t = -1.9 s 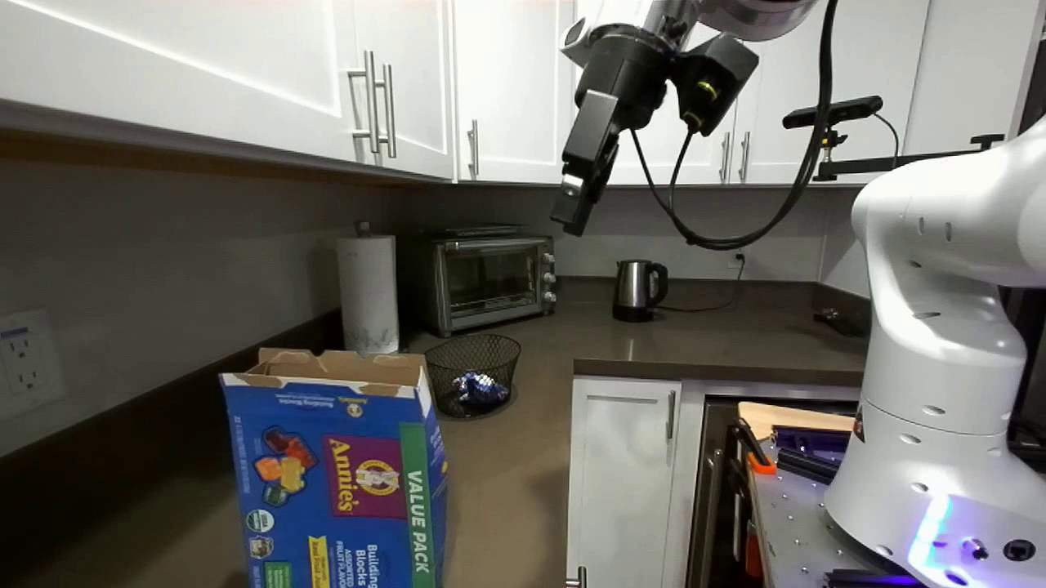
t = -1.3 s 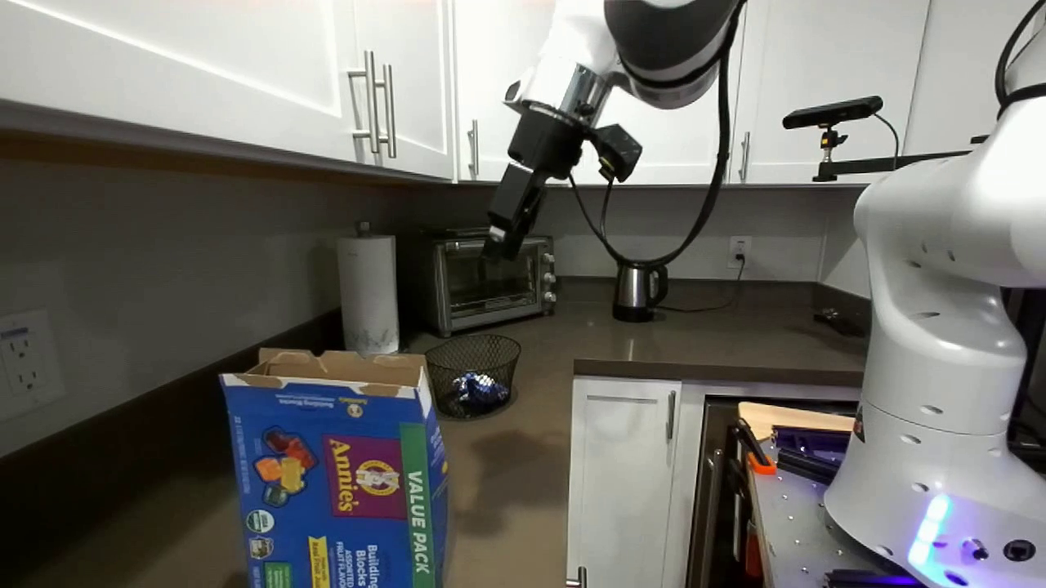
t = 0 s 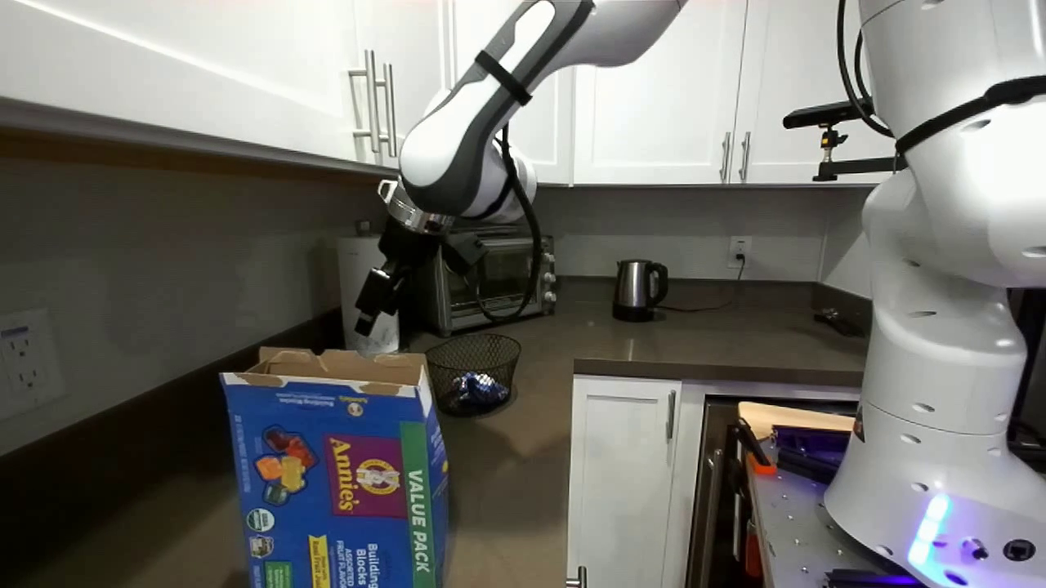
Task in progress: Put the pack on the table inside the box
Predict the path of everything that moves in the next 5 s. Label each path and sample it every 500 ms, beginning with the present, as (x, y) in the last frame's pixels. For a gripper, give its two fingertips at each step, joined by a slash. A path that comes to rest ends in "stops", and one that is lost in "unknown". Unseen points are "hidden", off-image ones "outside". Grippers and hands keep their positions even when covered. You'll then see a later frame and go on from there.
gripper: (388, 316)/(364, 334) (386, 317)/(362, 336) (388, 338)/(364, 357) (403, 390)/(380, 413) (417, 453)/(396, 485) (407, 449)/(387, 485) (377, 450)/(360, 476) (354, 404)/(344, 415) (363, 422)/(339, 448) (367, 466)/(340, 501) (373, 470)/(348, 506)

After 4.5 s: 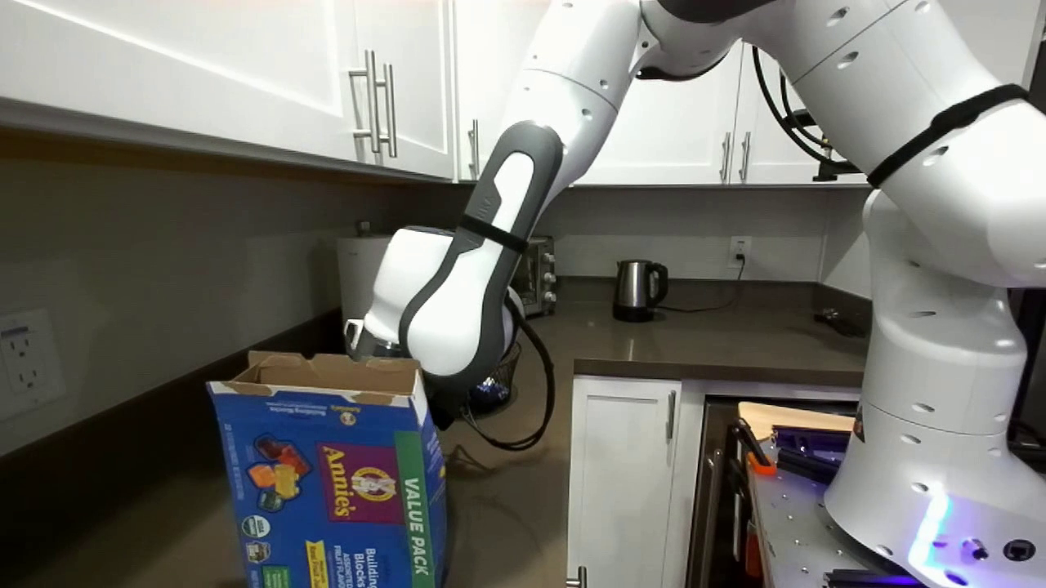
gripper: (367, 465)/(338, 501) (373, 470)/(348, 505) (373, 445)/(342, 483) (379, 425)/(349, 460) (389, 433)/(360, 468) (401, 458)/(375, 497) (397, 476)/(383, 498) (387, 475)/(382, 484) (394, 455)/(375, 483) (399, 437)/(371, 475) (392, 429)/(368, 458)

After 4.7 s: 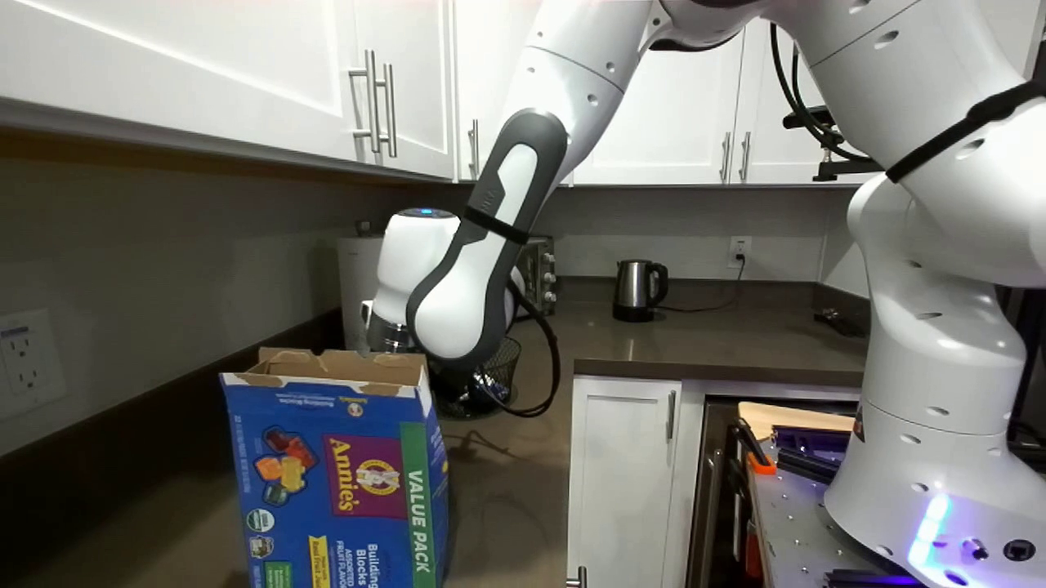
gripper: (395, 433)/(370, 466) (390, 437)/(364, 470) (383, 459)/(359, 492) (367, 477)/(358, 491) (367, 467)/(366, 468) (370, 443)/(370, 443) (378, 414)/(378, 414) (389, 405)/(389, 406) (404, 441)/(404, 441) (421, 447)/(421, 447) (428, 411)/(428, 411)

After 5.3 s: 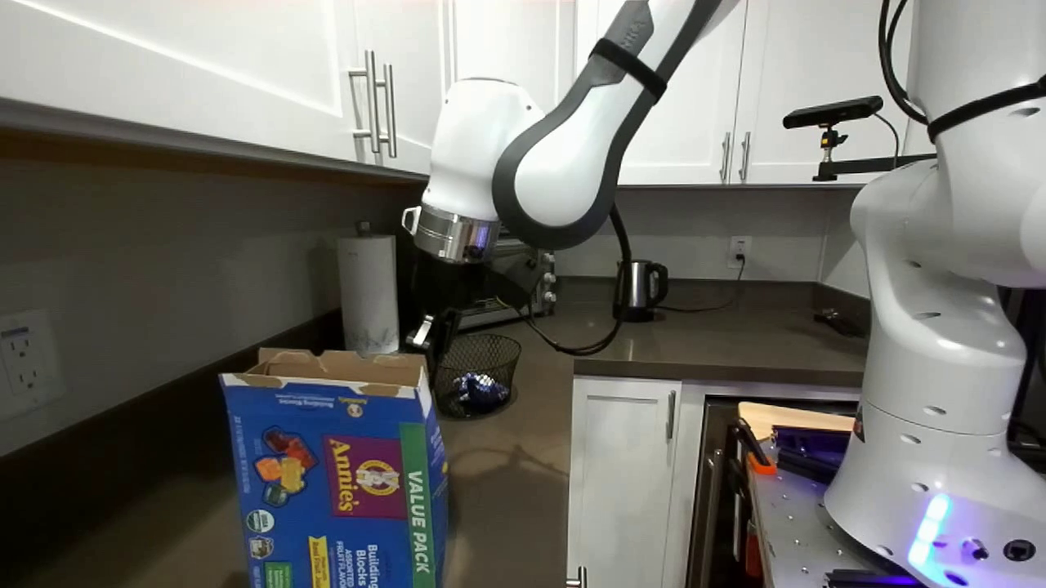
small blue snack pack: hidden (394, 356) (388, 338) (379, 317) (361, 304) (339, 303) (333, 320) (342, 356) (350, 390) stops
gripper: (424, 390)/(424, 390) (417, 361)/(417, 361) (409, 341)/(408, 341) (401, 319)/(401, 319) (383, 308)/(383, 308) (361, 311)/(361, 311) (352, 315)/(352, 315) (360, 319)/(356, 321) (375, 310)/(363, 317) (390, 299)/(376, 309) (402, 305)/(385, 313)

